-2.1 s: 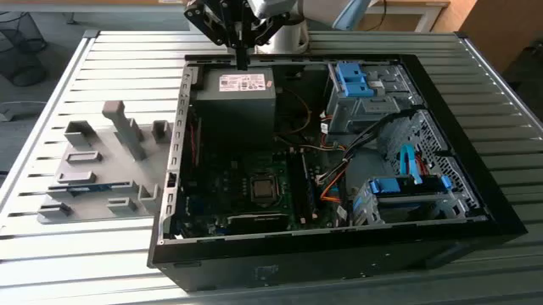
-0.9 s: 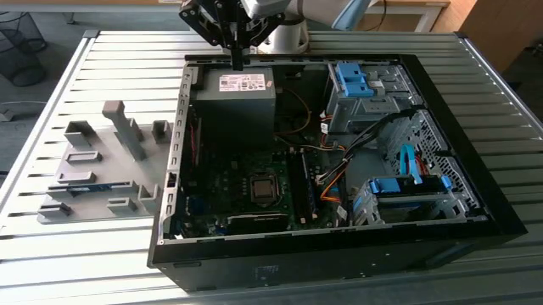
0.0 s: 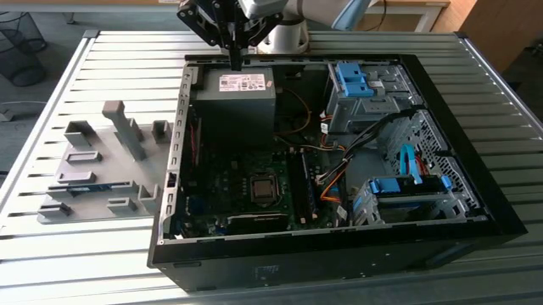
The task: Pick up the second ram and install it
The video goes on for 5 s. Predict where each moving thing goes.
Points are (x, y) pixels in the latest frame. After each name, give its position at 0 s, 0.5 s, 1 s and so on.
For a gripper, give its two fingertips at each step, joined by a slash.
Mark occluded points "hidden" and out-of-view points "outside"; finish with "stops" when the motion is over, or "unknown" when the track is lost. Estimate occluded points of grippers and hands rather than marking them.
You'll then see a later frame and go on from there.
gripper: (238, 75)/(238, 75) (235, 75)/(235, 75) (232, 75)/(232, 75) (229, 75)/(229, 75) (227, 75)/(226, 75) (224, 75)/(224, 75) (223, 75)/(222, 75) (221, 75)/(221, 75) (219, 76)/(219, 76) stops

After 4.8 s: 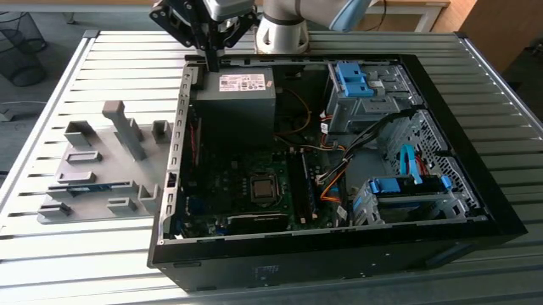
gripper: (217, 76)/(217, 76) (216, 76)/(215, 76) (214, 76)/(214, 76) (213, 76)/(213, 76) (211, 76)/(211, 76) (210, 76)/(209, 76) (207, 77)/(207, 77) (203, 77)/(203, 77) (199, 77)/(199, 77) (195, 77)/(195, 77) (191, 77)/(191, 77)

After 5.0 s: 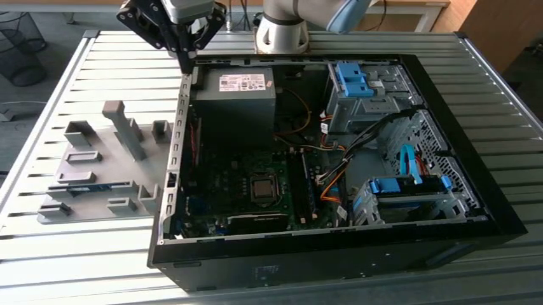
gripper: (191, 77)/(191, 77) (188, 77)/(188, 77) (186, 78)/(186, 78) (184, 78)/(183, 78) (182, 78)/(181, 78) (179, 78)/(179, 78) (176, 78)/(176, 78) (174, 78)/(174, 78) (171, 78)/(171, 78) (168, 79)/(168, 79) (165, 79)/(165, 79)

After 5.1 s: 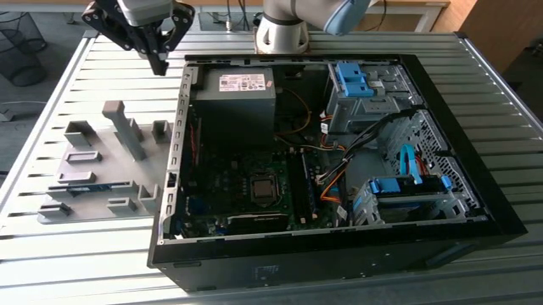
gripper: (164, 79)/(164, 79) (162, 79)/(162, 79) (159, 79)/(159, 79) (156, 79)/(156, 79) (153, 79)/(153, 79) (150, 79)/(150, 79) (144, 80)/(144, 80) (138, 80)/(138, 80) (131, 83)/(131, 83) (124, 86)/(124, 86) (123, 86)/(123, 86)

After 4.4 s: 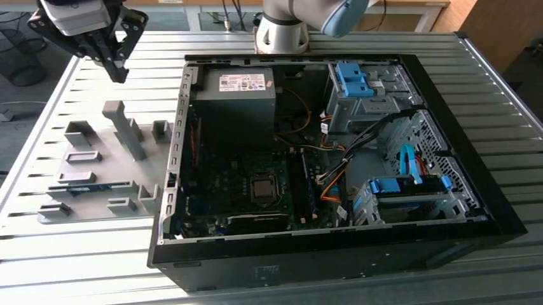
gripper: (125, 86)/(125, 86) (123, 86)/(123, 86) (120, 88)/(120, 88) (111, 94)/(111, 94) (97, 98)/(97, 98) (80, 99)/(80, 99) (75, 100)/(75, 100) (71, 100)/(71, 100) (67, 103)/(67, 103) (61, 106)/(60, 106) (59, 106)/(59, 106)

